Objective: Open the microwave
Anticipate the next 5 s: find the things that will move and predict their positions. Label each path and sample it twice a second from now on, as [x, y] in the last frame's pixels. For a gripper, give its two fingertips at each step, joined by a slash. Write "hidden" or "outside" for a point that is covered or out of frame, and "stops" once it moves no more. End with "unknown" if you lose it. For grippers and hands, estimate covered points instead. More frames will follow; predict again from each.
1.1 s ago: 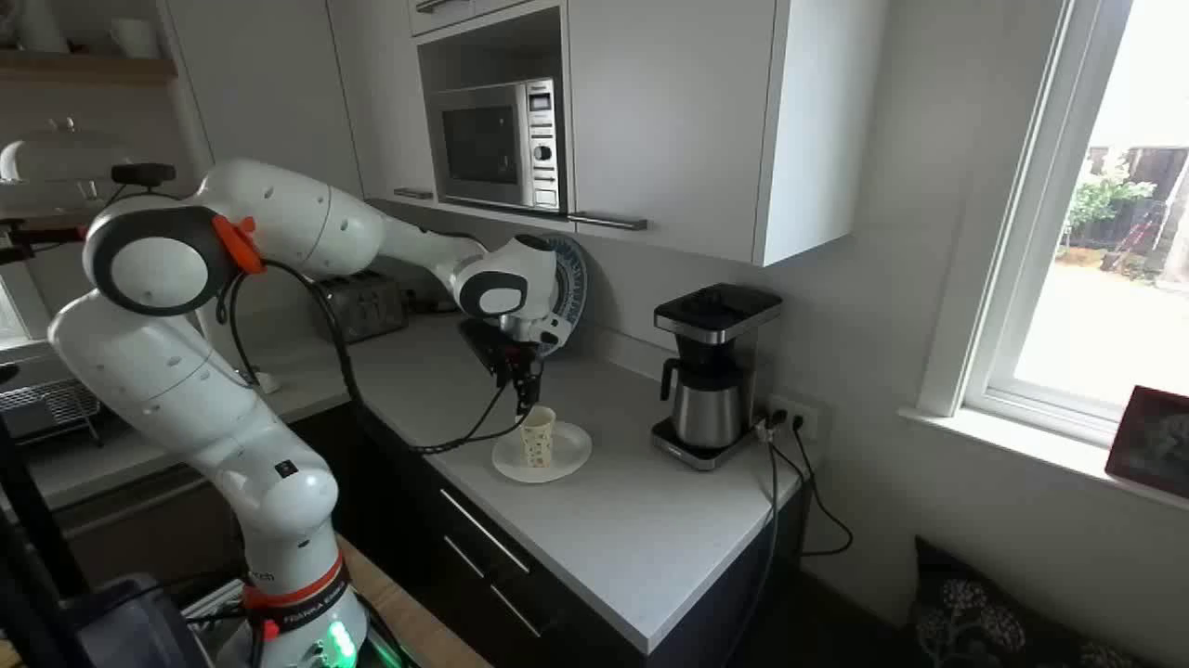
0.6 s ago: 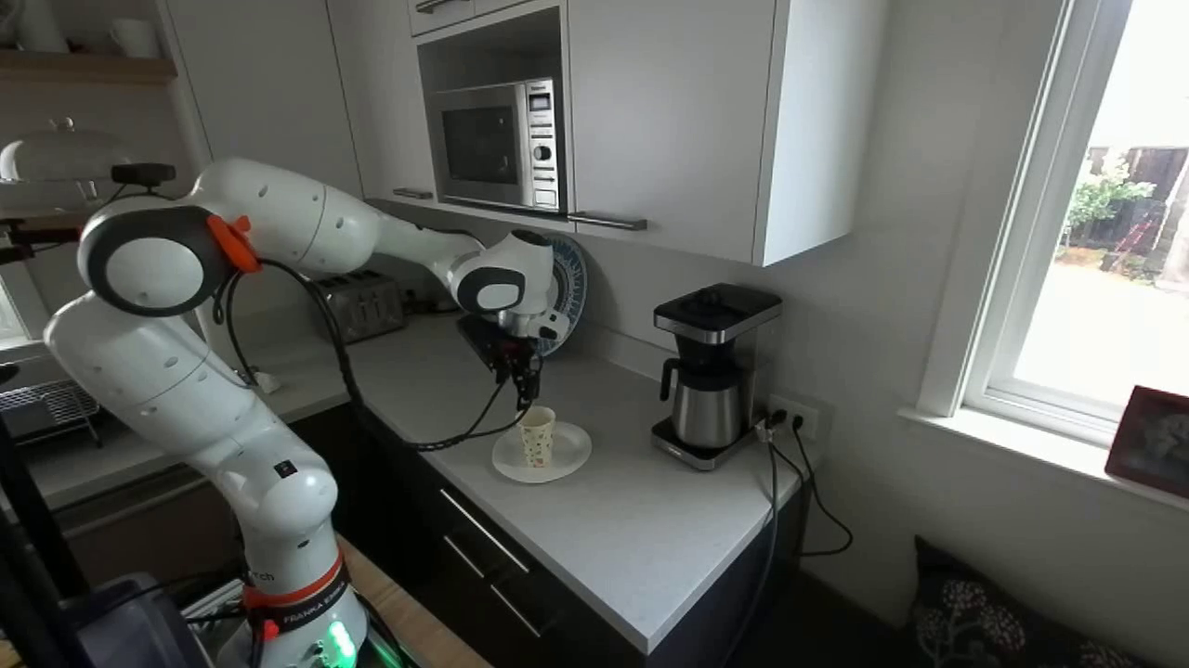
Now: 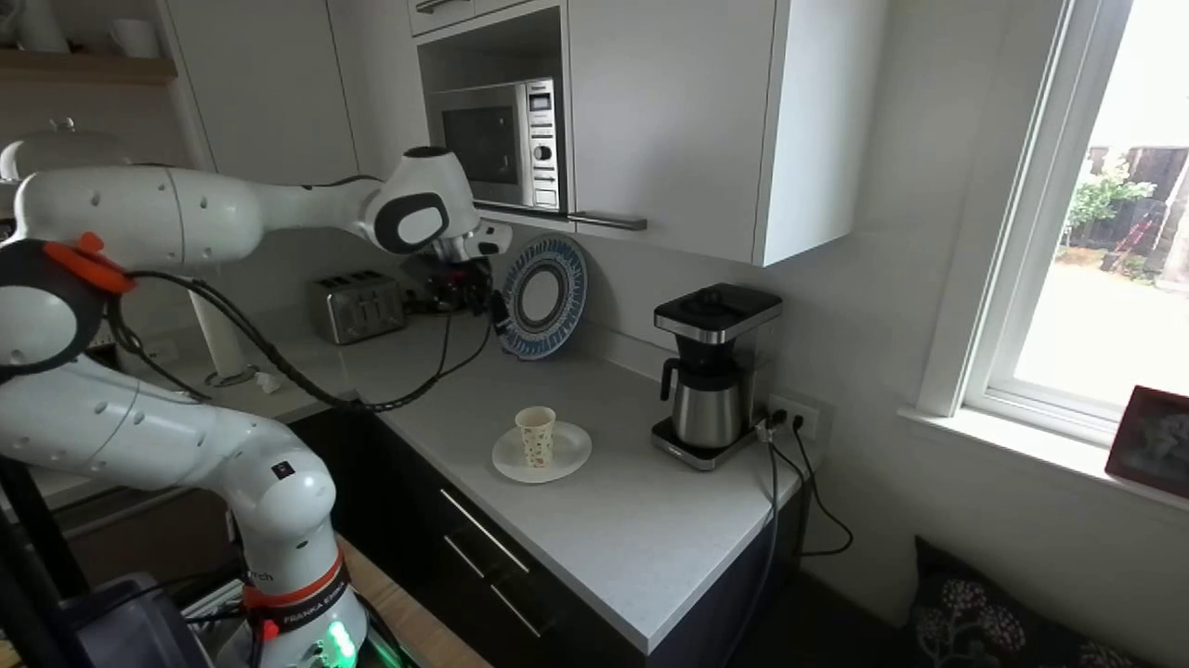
gripper: [504, 336]/[481, 319] [483, 293]/[471, 274] [483, 291]/[472, 271] [494, 251]/[473, 246] [505, 235]/[478, 246] [506, 227]/[478, 244] [517, 197]/[491, 225] [525, 187]/[511, 218] [518, 188]/[516, 199] stops

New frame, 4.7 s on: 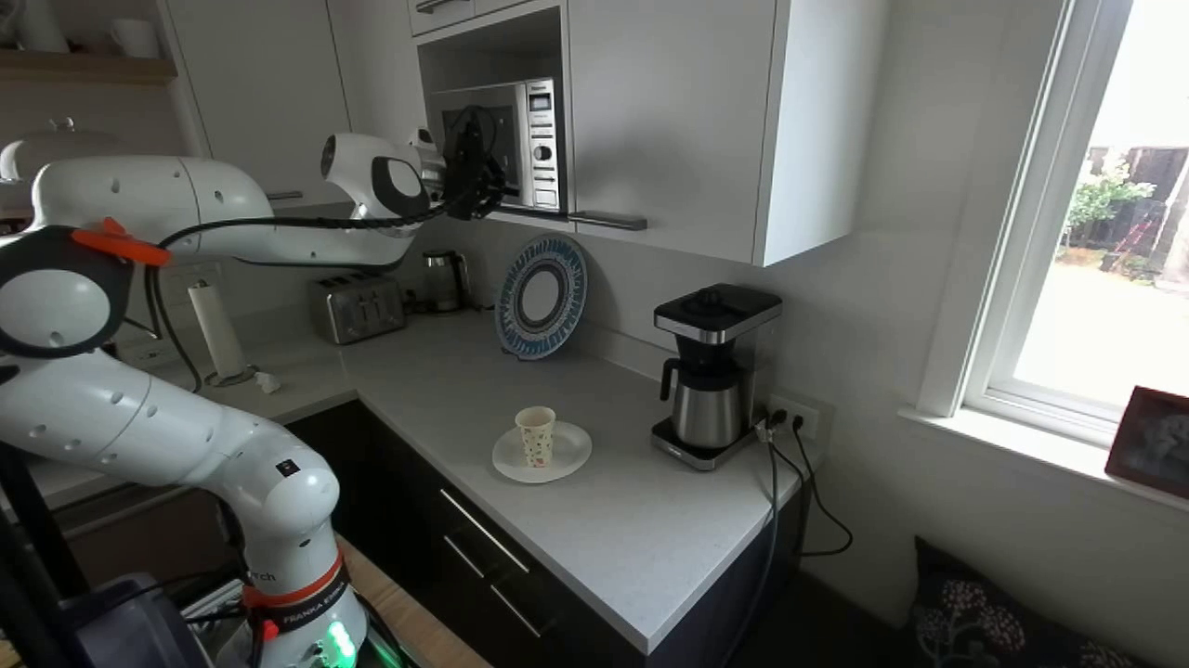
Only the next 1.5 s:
gripper: [517, 192]/[517, 193] [523, 197]/[523, 198] [534, 196]/[534, 197] [545, 197]/[545, 198]

